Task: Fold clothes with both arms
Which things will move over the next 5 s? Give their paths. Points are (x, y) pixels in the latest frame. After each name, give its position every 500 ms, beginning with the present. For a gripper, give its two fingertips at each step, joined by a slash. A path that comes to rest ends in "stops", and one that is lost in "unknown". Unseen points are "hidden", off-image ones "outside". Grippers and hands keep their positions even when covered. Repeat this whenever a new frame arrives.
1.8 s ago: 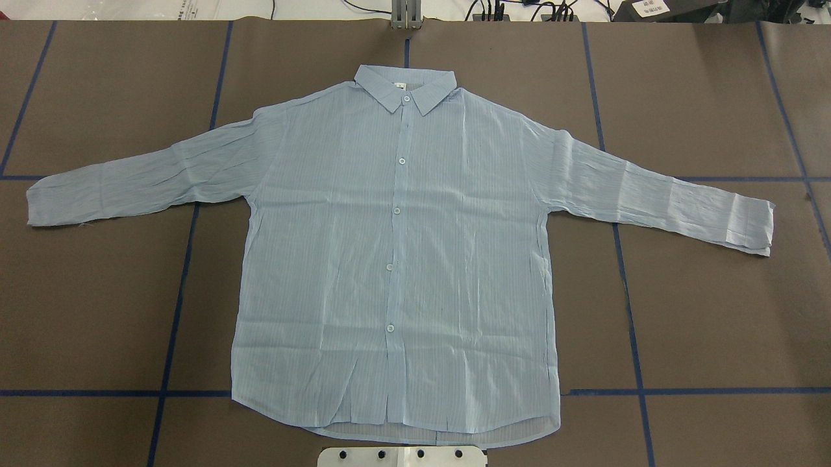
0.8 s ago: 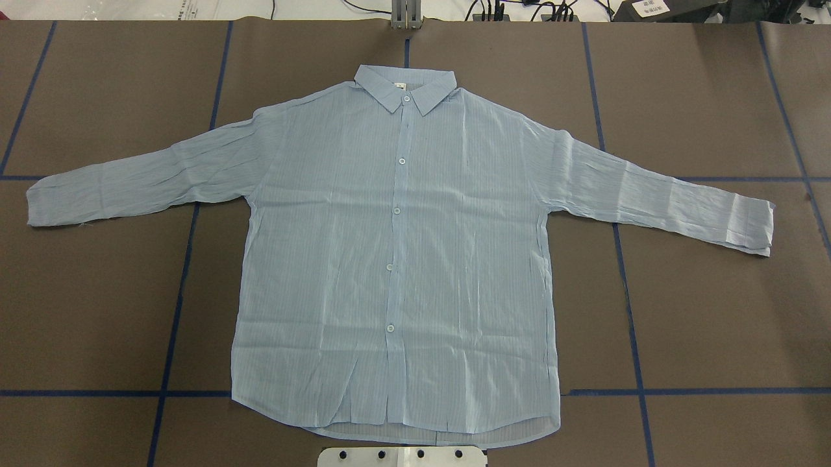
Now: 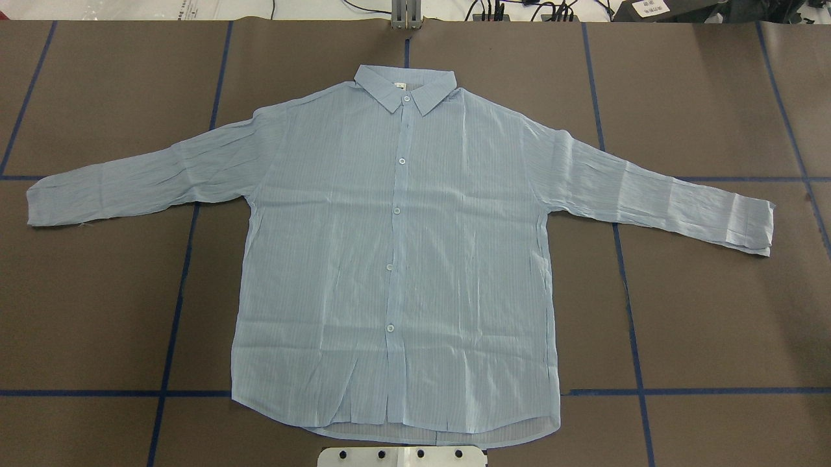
light blue button-up shirt: (397, 253) (397, 253) (397, 253) (397, 253) (397, 253) (397, 253) (395, 251) (382, 252) (372, 254) stops
robot's right gripper: outside (791, 191)/outside (752, 217)/(790, 222) (751, 230)/(780, 233) (763, 236)/(768, 236) (758, 222)/(758, 222) (730, 148)/(730, 148) (588, 94)/(588, 94) (437, 109)/(437, 109) (350, 160)/(350, 160) (319, 181)/(330, 181)

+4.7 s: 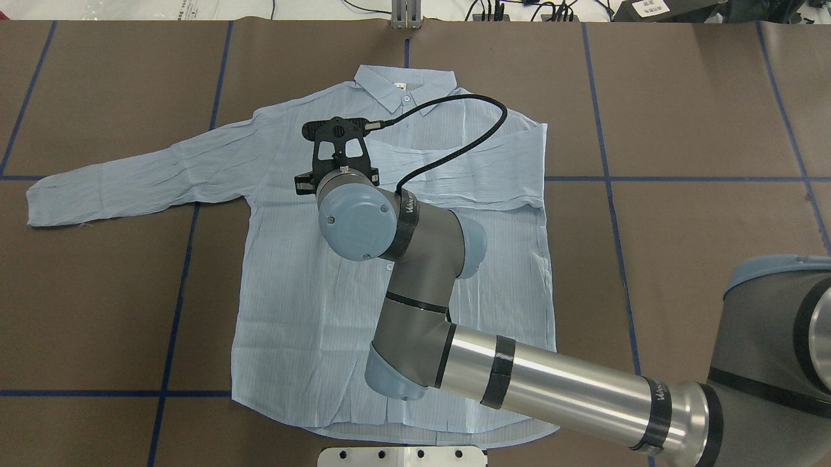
robot's left gripper: outside outside outside outside outside/(4, 197) (6, 211)/(36, 219) (14, 215)/(43, 223) (23, 217)/(50, 225) (30, 221)/(55, 228) (38, 224)/(52, 228) (58, 218)/(59, 219)
robot's right gripper: (332, 172)/(332, 172) (308, 179)/(338, 181) (410, 106)/(460, 115) (620, 73)/(671, 74) (769, 95)/(819, 92) (794, 106)/outside (798, 110)/outside stops

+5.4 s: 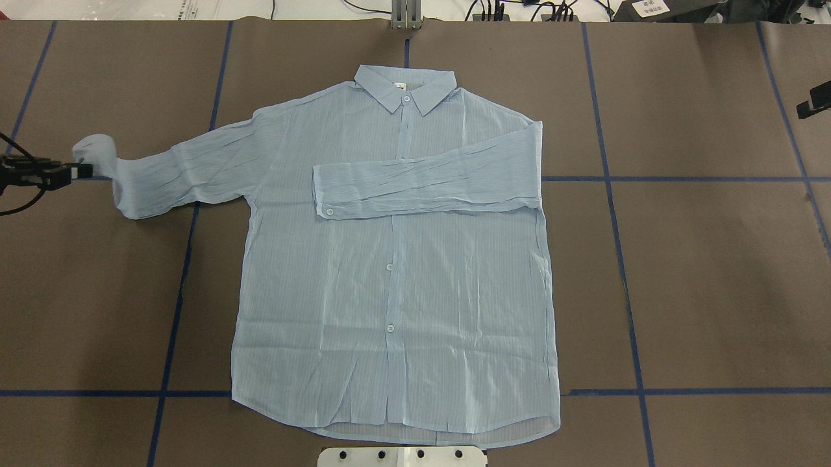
light blue button-up shirt: (375, 257) (386, 258) (397, 263) stops
robot's left gripper: (92, 170)/(93, 171) (241, 105)/(242, 105) (399, 132)/(400, 132) (459, 187)/(466, 186) (449, 209)/(493, 211) (377, 182)/(421, 195) (282, 132)/(320, 155) (224, 112)/(259, 140) stops
robot's right gripper: (799, 113)/outside (799, 113)/outside (799, 113)/outside (799, 113)/outside (792, 107)/outside (705, 119)/(759, 123) (561, 130)/(614, 129) (471, 137)/(520, 129) (427, 160)/(472, 147) (433, 183)/(474, 168) (456, 187)/(495, 166)

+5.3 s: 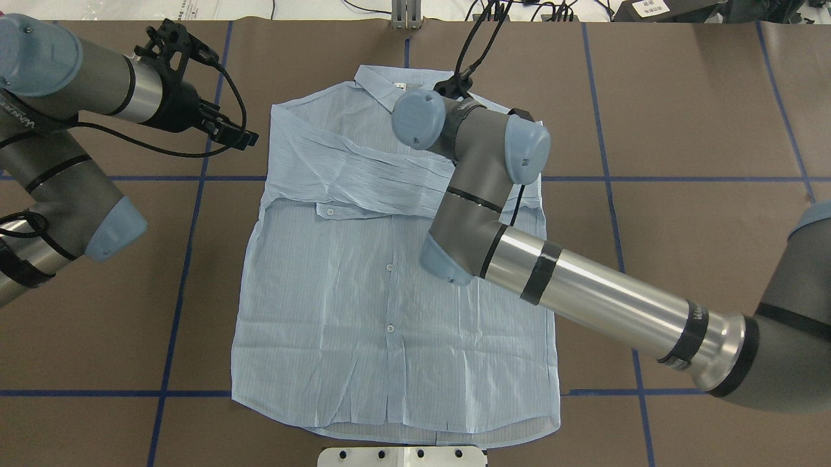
robot's left gripper: (220, 113)/(255, 139) (221, 114)/(258, 138) (208, 156)/(250, 170) (205, 258)/(249, 265) (215, 344)/(262, 344) (223, 384)/(257, 381) (228, 389)/(251, 387) (233, 389)/(245, 388) (249, 387)/(249, 387) (259, 378)/(259, 378) (263, 371)/(263, 371)
robot's right gripper: (487, 163)/(524, 136) (540, 123)/(583, 98) (583, 156)/(638, 149) (612, 232)/(663, 238) (599, 304)/(650, 310) (588, 333)/(640, 340) (586, 338)/(638, 343) (586, 340)/(638, 345) (584, 349)/(635, 357) (575, 373)/(622, 384) (553, 391)/(590, 400)

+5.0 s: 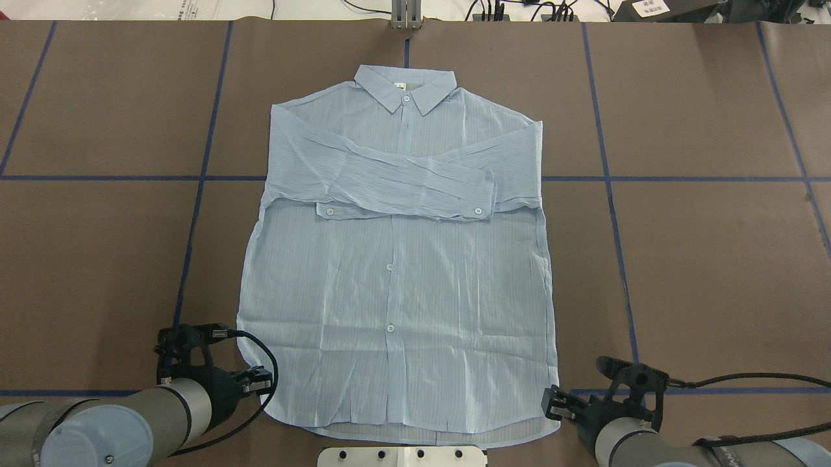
light blue button-up shirt: (397, 263) (397, 263) (397, 263) (397, 263) (406, 283) (414, 304) (420, 319) (420, 280) (415, 236) (412, 230) (412, 230)
robot's left gripper: (263, 371)/(263, 371) (263, 368)/(263, 368) (264, 366)/(264, 366) (264, 366)/(264, 366) (265, 367)/(265, 367) (267, 396)/(267, 396) (219, 428)/(219, 428) (269, 294)/(269, 294) (266, 192)/(266, 192) (285, 172)/(285, 172) (282, 173)/(282, 173)
robot's right gripper: (553, 391)/(590, 400) (540, 400)/(572, 409) (542, 410)/(565, 416) (546, 418)/(562, 421) (559, 413)/(559, 413) (610, 425)/(610, 425) (632, 422)/(632, 422) (615, 311)/(615, 311) (579, 179)/(579, 179) (550, 154)/(550, 154) (546, 162)/(546, 162)

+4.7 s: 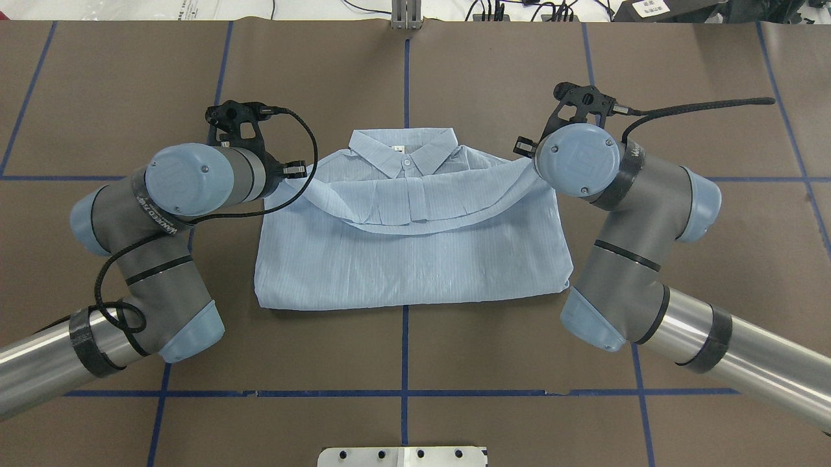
light blue button-up shirt: (412, 230) (412, 230) (412, 230) (412, 230) (412, 230) (412, 230) (408, 232) (386, 230) (368, 213) (352, 192) (340, 176)
robot's left gripper: (286, 171)/(286, 171) (280, 174)/(280, 174) (280, 173)/(280, 173) (262, 186)/(297, 189) (244, 250)/(287, 254) (263, 282)/(295, 285) (275, 297)/(276, 297) (236, 267)/(237, 267) (219, 141)/(220, 141) (261, 66)/(261, 66) (235, 35)/(258, 43)
robot's right gripper: (547, 157)/(547, 157) (543, 166)/(544, 166) (535, 161)/(558, 170) (530, 155)/(578, 167) (531, 155)/(579, 166) (531, 156)/(579, 167) (531, 156)/(579, 167) (530, 157)/(578, 168) (523, 156)/(571, 168) (514, 156)/(562, 167) (492, 152)/(539, 165)

